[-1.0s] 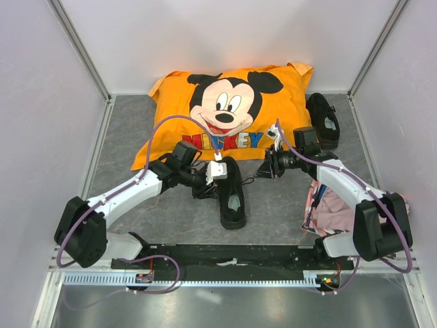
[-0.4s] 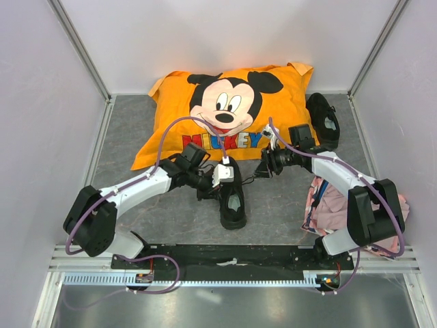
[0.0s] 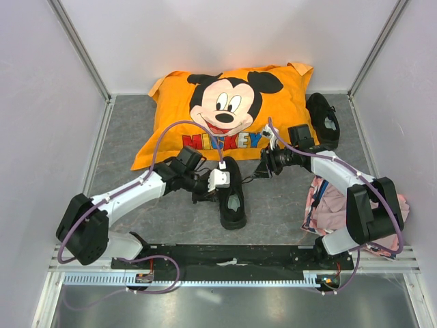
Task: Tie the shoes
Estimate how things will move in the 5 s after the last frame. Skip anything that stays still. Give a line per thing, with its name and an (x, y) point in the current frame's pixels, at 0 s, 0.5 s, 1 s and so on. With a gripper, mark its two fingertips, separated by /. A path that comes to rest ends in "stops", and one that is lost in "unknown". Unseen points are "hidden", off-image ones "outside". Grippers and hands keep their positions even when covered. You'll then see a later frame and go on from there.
robot's left gripper: (216, 200)/(216, 200) (208, 204)/(208, 204) (201, 206)/(201, 206) (201, 204)/(201, 204) (200, 196)/(200, 202) (216, 167)/(215, 179) (228, 175)/(226, 183) (228, 183)/(228, 183) (225, 188)/(225, 188) stops
robot's right gripper: (252, 176)/(257, 171) (252, 175)/(256, 170) (247, 174)/(250, 169) (238, 183)/(241, 177) (240, 182)/(240, 182) (240, 176)/(240, 176) (241, 176)/(241, 176) (241, 175)/(241, 175) (245, 175)/(245, 175) (250, 175)/(250, 175) (248, 174)/(250, 174)

